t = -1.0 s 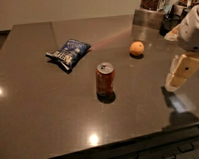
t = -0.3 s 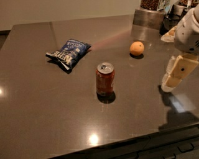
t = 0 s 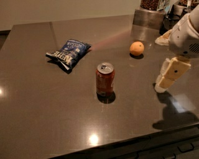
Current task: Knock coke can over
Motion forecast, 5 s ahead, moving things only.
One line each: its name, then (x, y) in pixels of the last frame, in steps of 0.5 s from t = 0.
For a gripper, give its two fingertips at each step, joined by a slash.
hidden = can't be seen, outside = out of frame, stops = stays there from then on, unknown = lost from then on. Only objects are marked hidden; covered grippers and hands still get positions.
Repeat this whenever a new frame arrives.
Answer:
red coke can: (105, 79) (105, 79) (105, 79) (105, 79) (105, 79) (105, 78) (105, 75) (109, 69) (117, 66) (125, 67) (127, 68)
robot gripper: (159, 90)/(156, 41) (143, 92)/(141, 47) (129, 92)/(127, 51) (118, 92)/(115, 53) (110, 91)/(107, 55) (104, 87)/(102, 57) (101, 78)/(100, 60) (105, 72)/(104, 54) (112, 69)/(109, 52) (119, 70)/(116, 53) (121, 72)/(118, 55)

